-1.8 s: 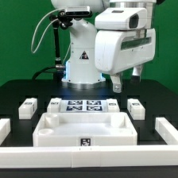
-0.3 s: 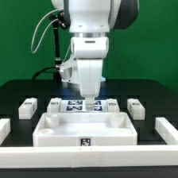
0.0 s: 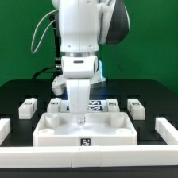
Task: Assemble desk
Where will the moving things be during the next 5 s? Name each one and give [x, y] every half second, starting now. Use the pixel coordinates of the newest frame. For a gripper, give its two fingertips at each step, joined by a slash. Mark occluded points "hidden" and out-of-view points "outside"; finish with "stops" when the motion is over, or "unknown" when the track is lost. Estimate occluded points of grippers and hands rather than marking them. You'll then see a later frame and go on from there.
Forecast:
white desk top: [85, 130] [85, 130] [84, 131] [90, 132] [107, 134] [116, 135] stops
gripper: [80, 124]/[81, 113] [81, 124]/[82, 117] [81, 121]/[81, 120] [81, 121]/[81, 120] [103, 122]/[103, 122] [110, 125]/[110, 124] [111, 128]/[110, 122] [111, 131]/[109, 119] [111, 131]/[109, 119] [112, 115]/[115, 105] [133, 104]/[146, 97]

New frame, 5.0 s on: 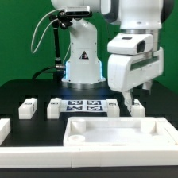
white desk leg: [136, 109] [136, 109] [136, 109] [136, 109] [136, 109] [136, 109] [136, 109] [137, 109] [139, 96] [142, 86] [149, 71]
gripper: [133, 104]/[146, 97] [130, 104]/[150, 99] [132, 106]/[158, 103] [131, 104]/[156, 103] [130, 105]/[155, 105] [131, 106]/[156, 105] [130, 109]/[152, 109] [136, 109]/[146, 109] [138, 97]/[149, 96] [138, 79]/[150, 78] [146, 57]/[160, 55]

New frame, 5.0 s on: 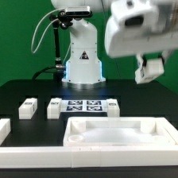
white desk leg: [149, 71] [158, 67] [166, 74] [165, 83] [163, 97] [163, 108] [163, 114] [165, 115] stops
gripper: [146, 57]/[160, 55] [151, 53]/[166, 51] [162, 51]/[176, 50] [155, 63]/[170, 62] [157, 77]/[171, 76] [154, 87]/[168, 85] [154, 93]/[168, 92] [152, 94]/[172, 92] [147, 95]/[176, 91] [157, 89]/outside [153, 92]/outside

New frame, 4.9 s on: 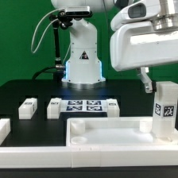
gripper: [156, 91]/outside [151, 96]/outside [158, 94]/[174, 93] [161, 94]/[176, 95] [166, 94]/outside [149, 98]/outside [150, 99]/[176, 93] [156, 99]/[175, 95] [157, 97]/[173, 96] [157, 97]/[169, 99] [149, 99]/outside

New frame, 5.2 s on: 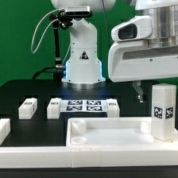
white desk leg: [164, 116] [164, 116] [164, 116] [165, 117] [165, 117] [165, 117] [165, 117] [165, 117] [165, 117] [166, 117] [168, 118]
gripper: [148, 101]/outside [151, 101]/outside [157, 99]/[172, 97] [159, 98]/[174, 100] [156, 98]/[175, 101] [146, 102]/outside [154, 104]/outside [158, 103]/[173, 101] [157, 103]/[173, 104] [162, 102]/[173, 106] [170, 102]/[172, 107]

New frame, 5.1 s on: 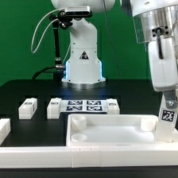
white desk leg: [168, 118] [166, 118] [165, 118] [164, 118] [164, 118] [164, 118] [166, 118] [166, 118] [165, 118] stops
gripper: [173, 103]/[173, 106] [174, 102]/[173, 108] [163, 100]/outside [156, 102]/outside [149, 103]/outside [156, 102]/[170, 105] [160, 101]/[164, 105] [161, 101]/[162, 105] [164, 72]/[170, 76] [163, 69]/[170, 72] [152, 69]/[162, 71]

